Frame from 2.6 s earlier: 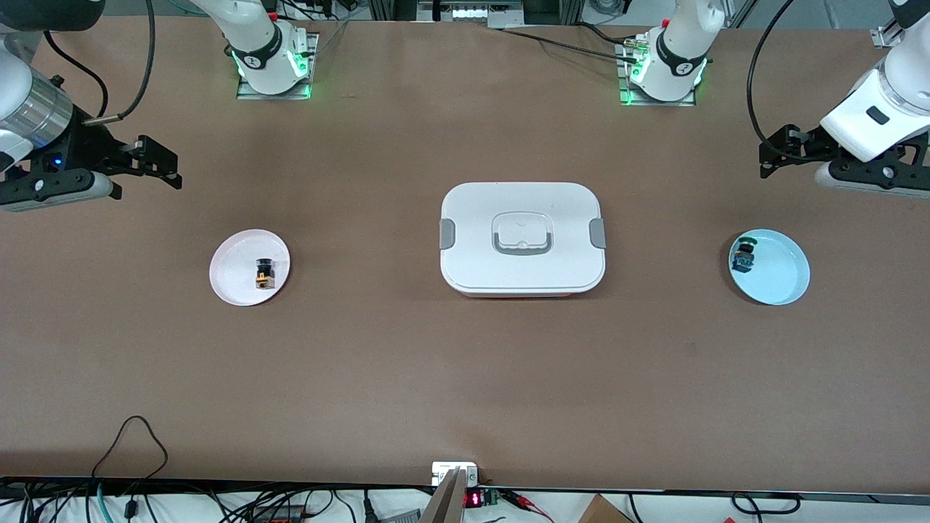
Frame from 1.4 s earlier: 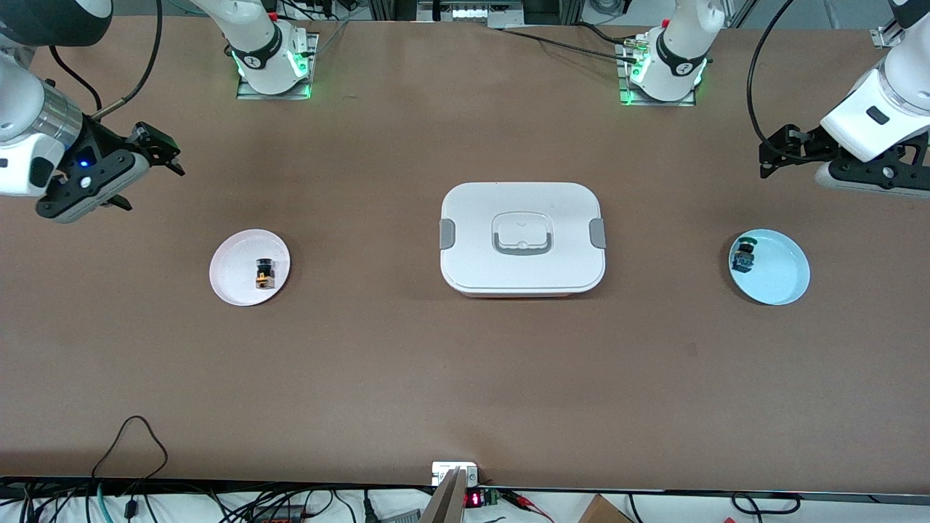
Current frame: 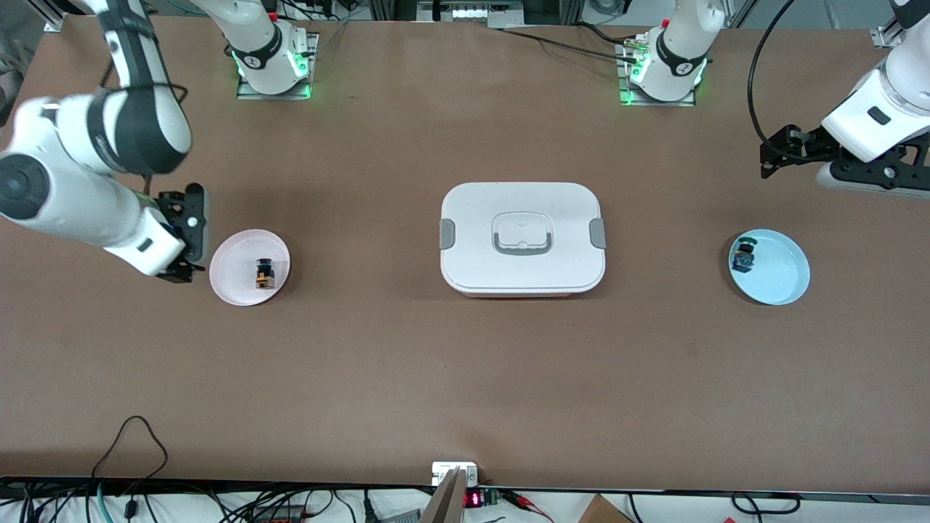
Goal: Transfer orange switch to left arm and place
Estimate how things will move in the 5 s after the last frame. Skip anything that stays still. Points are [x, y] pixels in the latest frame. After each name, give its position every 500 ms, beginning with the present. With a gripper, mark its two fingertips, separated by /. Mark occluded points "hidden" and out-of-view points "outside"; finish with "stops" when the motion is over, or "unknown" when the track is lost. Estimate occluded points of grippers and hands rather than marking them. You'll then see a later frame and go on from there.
robot's right gripper: [197, 267]/[199, 221] [231, 279]/[227, 239] [248, 284]/[243, 247] [258, 291]/[252, 254] stops

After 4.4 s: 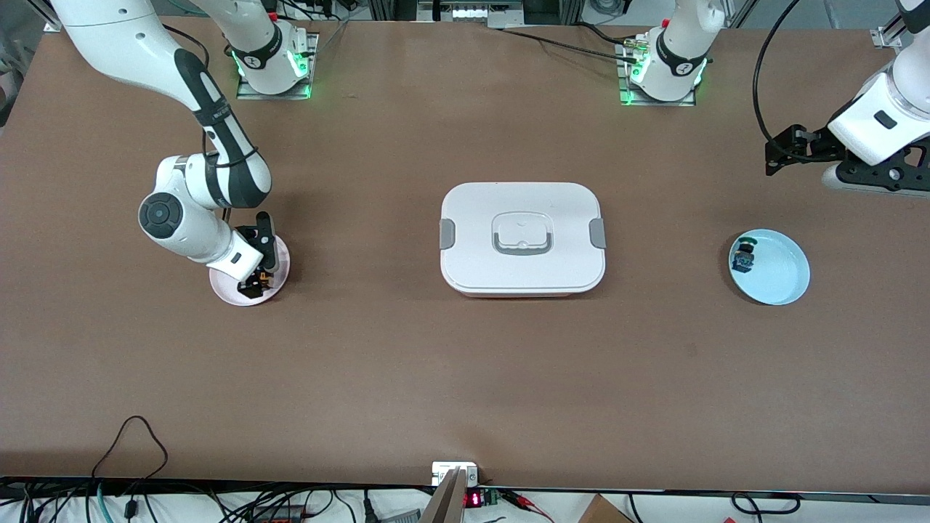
orange and black switch: [264, 272] [264, 272] [264, 272] [264, 272] [264, 272] hidden hidden hidden hidden [249, 256] [283, 217]
robot's right gripper: [261, 288]/[257, 253] [263, 290]/[259, 255] [261, 290]/[259, 255] [254, 285]/[262, 249] [254, 283]/[264, 247] [253, 285]/[265, 249] [254, 287]/[268, 252] [257, 285]/[268, 258] [255, 286]/[266, 260] [232, 271]/[244, 242] [282, 233]/[290, 198]

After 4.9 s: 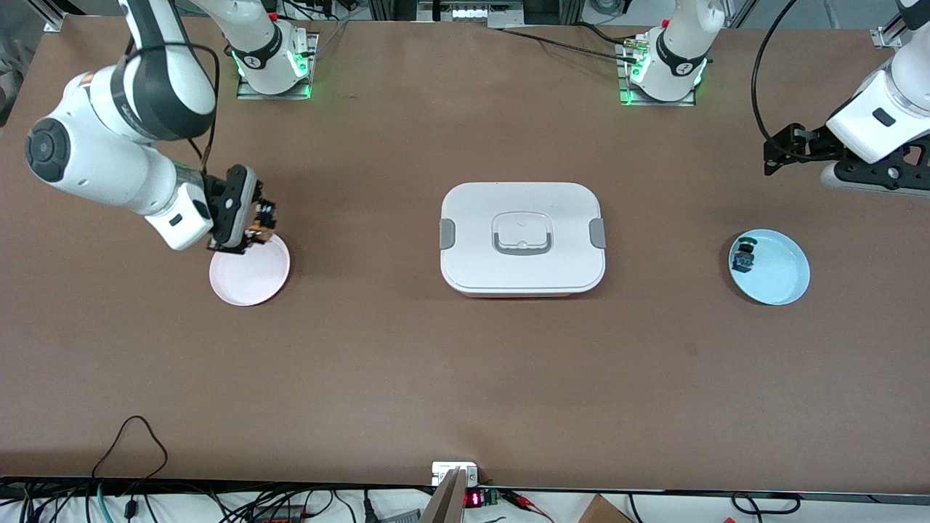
orange and black switch: [263, 222] [351, 199] [453, 171] [496, 162] [515, 160] [520, 161] [518, 163] [517, 165] [530, 168] [586, 188] [655, 213]
robot's left gripper: [768, 171]/[828, 177] [748, 165]/[805, 174] [691, 142]/[732, 161] [621, 141]/[635, 165] [565, 185]/[567, 193] [540, 172]/[538, 175] [518, 165]/[516, 165] [508, 161]/[507, 161] [515, 164]/[514, 164] [569, 175]/[575, 181] [647, 202]/[655, 213]
robot's right gripper: [261, 240]/[270, 207] [356, 217]/[359, 180] [460, 193]/[464, 152] [505, 184]/[509, 139] [521, 181]/[526, 137] [523, 185]/[528, 141] [522, 187]/[527, 142] [521, 188]/[526, 144] [508, 203]/[515, 145] [430, 217]/[427, 157] [311, 196]/[294, 138]

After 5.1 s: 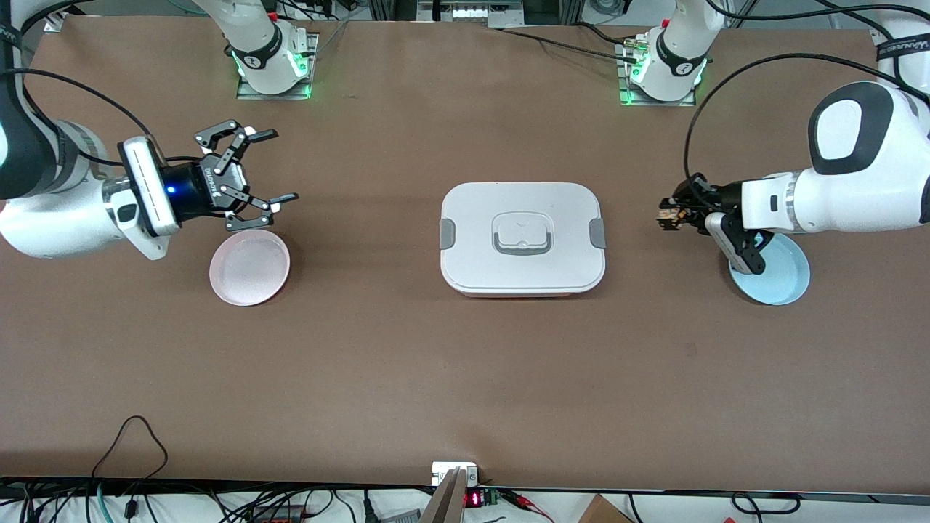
orange and black switch: [668, 215] [751, 231] [776, 257] [775, 262] [773, 268] stops
robot's left gripper: [666, 205]/[675, 217] [757, 217]/[764, 232] [789, 254]/[792, 269] [788, 267]/[789, 281] [779, 265]/[780, 279] [790, 251]/[792, 286] [809, 241]/[814, 281] [797, 229]/[819, 268] [780, 212]/[821, 244] [769, 211]/[828, 219] [780, 192]/[837, 190]
robot's right gripper: [297, 191]/[278, 134] [241, 201]/[228, 145] [138, 202]/[150, 151] [71, 166]/[118, 130] [81, 158]/[136, 135] [75, 172]/[132, 153] [89, 197]/[146, 185] [94, 176]/[150, 165] stops

